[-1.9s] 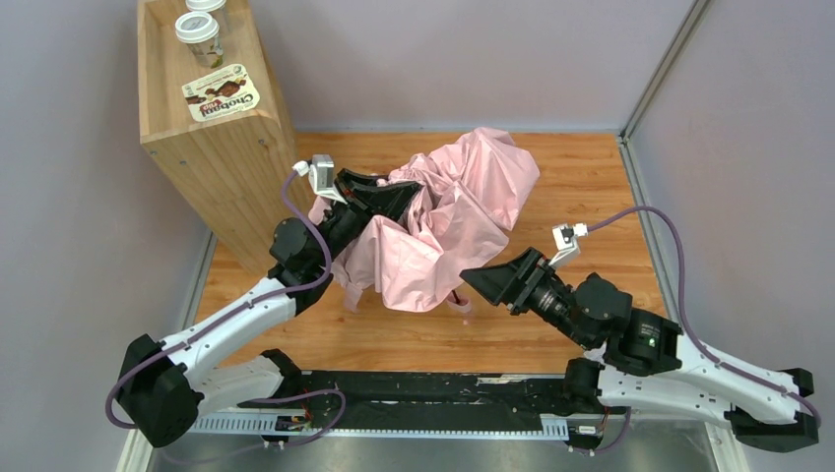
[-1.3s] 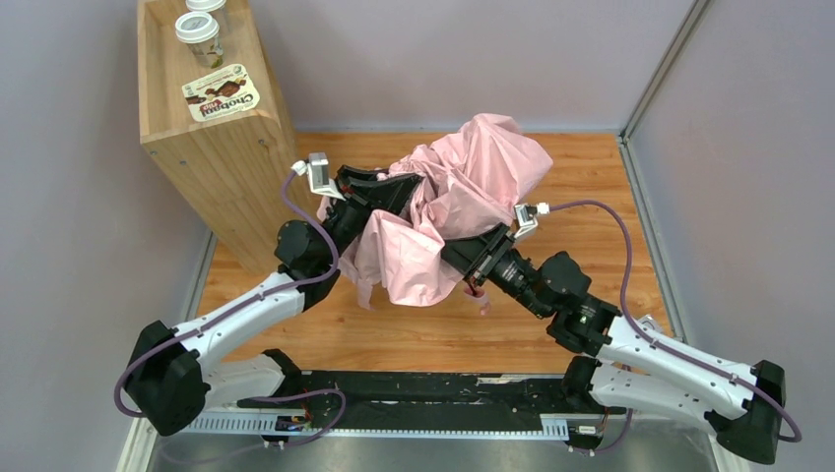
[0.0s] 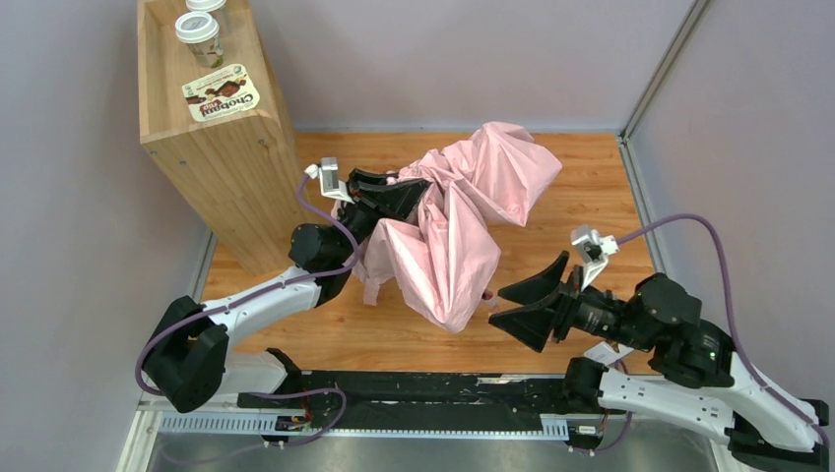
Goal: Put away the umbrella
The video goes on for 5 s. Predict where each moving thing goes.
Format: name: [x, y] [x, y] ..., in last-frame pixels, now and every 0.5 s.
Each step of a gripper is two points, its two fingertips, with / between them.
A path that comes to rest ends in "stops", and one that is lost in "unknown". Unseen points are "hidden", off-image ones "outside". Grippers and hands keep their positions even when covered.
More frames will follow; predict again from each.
pink folding umbrella: [450, 220] [452, 222] [454, 222] [456, 223] [464, 240] [457, 250] [446, 257] [444, 258] stops
robot's left gripper: [425, 170]/[429, 176] [419, 168]/[424, 170] [413, 169]/[420, 170] [447, 169]/[451, 171] [456, 184]/[457, 189] [459, 196]/[459, 202] [464, 206]/[461, 213] [471, 212]/[468, 220] [477, 213]/[474, 220] [479, 216]/[475, 223] [487, 214]/[483, 223]
robot's right gripper: [487, 319]/[496, 294] [448, 274]/[477, 246] [450, 258]/[450, 258] [390, 304]/[410, 272] [525, 266]/[556, 234] [472, 245]/[512, 219] [448, 246]/[478, 217] [431, 251]/[450, 221] [428, 252]/[433, 235] [437, 257]/[439, 238] [431, 258]/[431, 228]

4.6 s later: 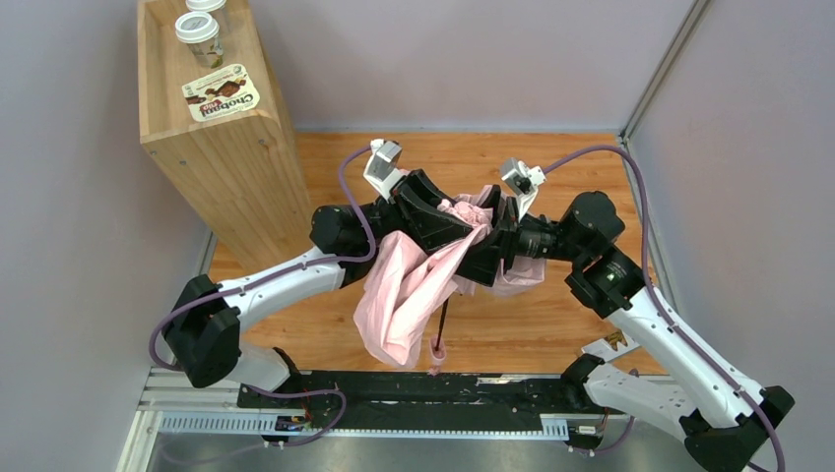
pink folding umbrella: [441, 267] [442, 258] [447, 241] [450, 247] [473, 270] [526, 253] [533, 246] [531, 262] [571, 162] [488, 201] [456, 252]
robot's left gripper: [484, 222]/[480, 229] [489, 209]/[486, 218] [492, 187]/[489, 196] [498, 191]/[495, 200] [485, 203]/[477, 215] [429, 159]/[444, 172] [461, 227]/[467, 232] [446, 248]/[446, 248] [378, 229]/[402, 241] [337, 251]/[357, 261] [331, 274]/[348, 275]
robot's right gripper: [435, 265]/[437, 238] [430, 255]/[433, 223] [432, 228]/[435, 213] [442, 231]/[445, 218] [461, 263]/[466, 253] [529, 225]/[542, 223] [522, 225]/[535, 222] [510, 256]/[520, 247] [537, 155]/[551, 148] [465, 202]/[470, 194] [435, 283]/[437, 273]

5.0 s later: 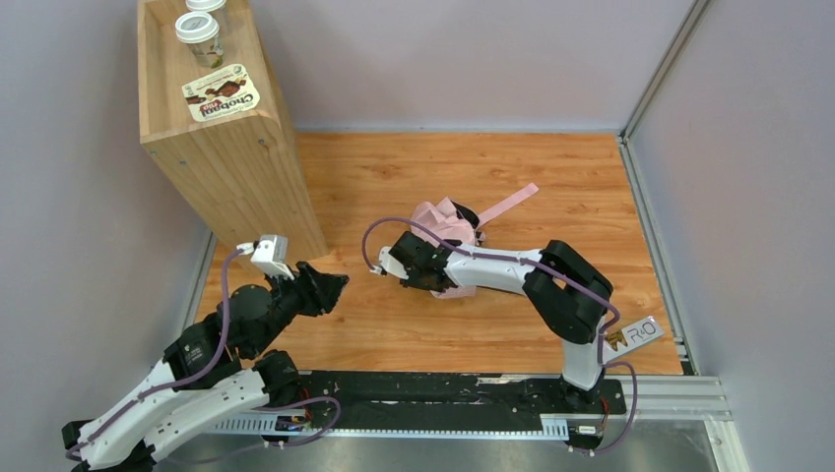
pink folding umbrella: [457, 252] [448, 263] [446, 267] [446, 271] [449, 274] [450, 280] [451, 284] [447, 289] stops
robot's left gripper: [331, 273]/[348, 274] [354, 303]/[372, 290] [378, 298]/[387, 275] [398, 291]/[404, 269] [408, 282]/[409, 275] [409, 292]/[410, 285] [411, 297]/[413, 289] [409, 300]/[411, 293] [407, 303]/[410, 296] stops
robot's right gripper: [436, 282]/[438, 272] [428, 289]/[430, 280] [421, 300]/[423, 293] [421, 301]/[423, 293] [423, 301]/[426, 293] [429, 274]/[456, 247] [457, 286]/[468, 277] [430, 263]/[438, 256] [472, 207]/[508, 212] [496, 218]/[523, 234] [503, 248]/[521, 260]

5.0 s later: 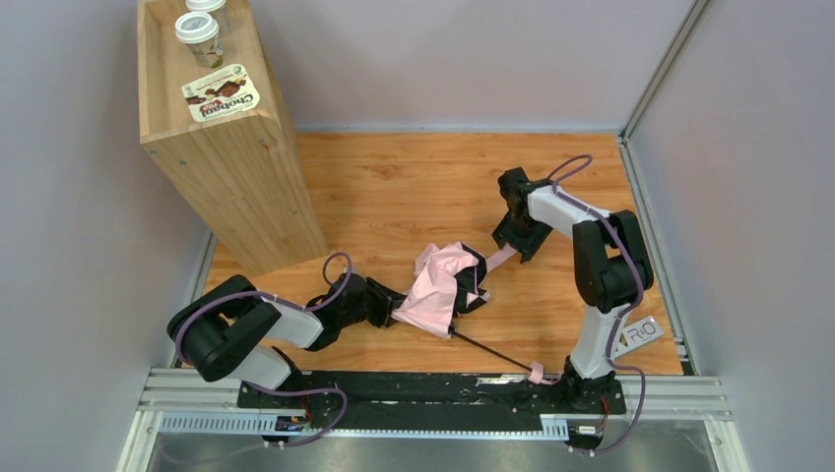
pink folding umbrella: [447, 293] [450, 293] [453, 288] [458, 288] [451, 289] [440, 285] [427, 278] [421, 272] stops
robot's left gripper: [411, 307]/[414, 299] [413, 307]/[415, 299] [417, 303]/[420, 296] [423, 305]/[425, 297] [414, 305]/[416, 297] [402, 304]/[404, 295] [391, 301]/[392, 292] [365, 292]/[365, 271] [365, 283]/[366, 263] [368, 287]/[370, 265] [364, 311]/[370, 288]
robot's right gripper: [503, 248]/[522, 260] [490, 232]/[490, 232] [465, 206]/[466, 206] [472, 202]/[509, 191] [425, 323]/[436, 284] [424, 318]/[429, 283] [415, 305]/[416, 295] [410, 300]/[411, 290] stops

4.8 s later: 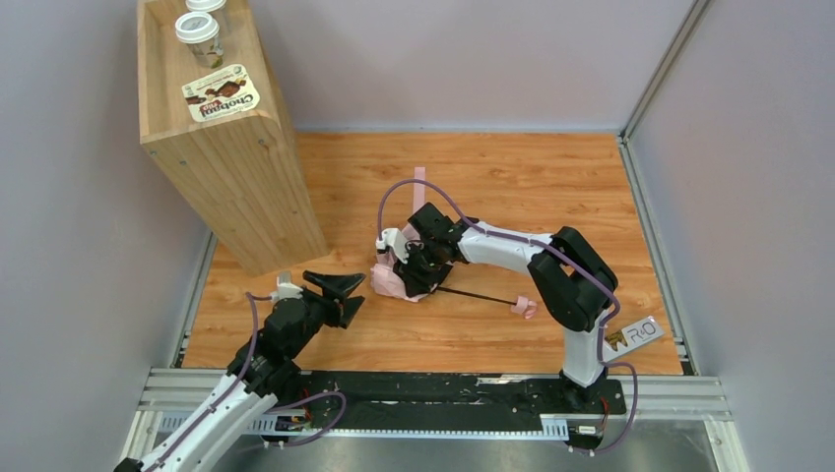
robot's left gripper: [362, 295]/[362, 274] [378, 308]/[386, 285] [379, 294]/[386, 272] [383, 286]/[389, 264] [387, 283]/[395, 259] [392, 272]/[393, 269] [395, 282]/[397, 277] [396, 289]/[398, 283] [395, 291]/[398, 284] [380, 300]/[391, 276] [374, 296]/[382, 273]
robot's right gripper: [409, 296]/[411, 288] [409, 295]/[410, 288] [408, 295]/[410, 288] [408, 295]/[410, 288] [410, 293]/[412, 286] [411, 293]/[413, 285] [411, 307]/[419, 285] [406, 317]/[416, 280] [413, 300]/[418, 284] [408, 297]/[411, 288] [404, 295]/[407, 287]

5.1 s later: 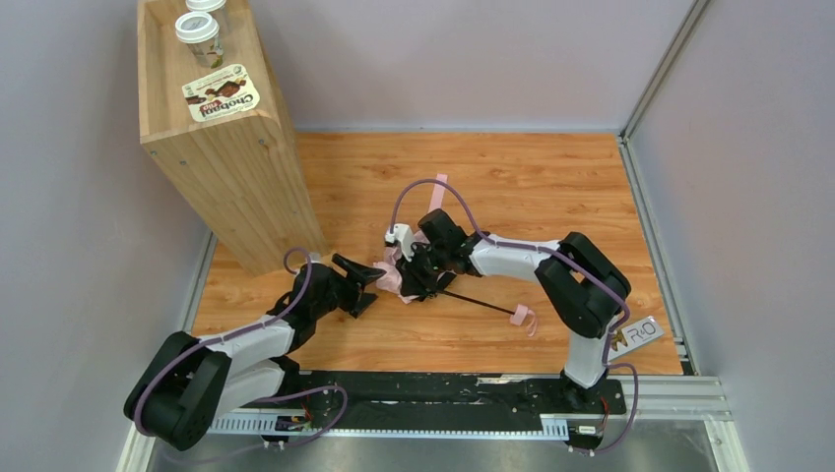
robot's left gripper: [376, 293]/[383, 271] [386, 288]/[396, 266] [396, 273]/[398, 268] [398, 281]/[403, 271] [396, 285]/[402, 275] [377, 291]/[390, 272] [377, 285]/[385, 267] [390, 284]/[399, 261] [400, 274]/[402, 269] [401, 281]/[405, 273] [400, 284]/[405, 276]
robot's right gripper: [403, 294]/[405, 287] [402, 293]/[405, 287] [406, 292]/[409, 286] [404, 315]/[419, 285] [418, 295]/[422, 288] [408, 295]/[412, 287] [403, 297]/[406, 290] [403, 295]/[407, 289] [409, 295]/[413, 288] [407, 313]/[424, 280] [418, 297]/[423, 284]

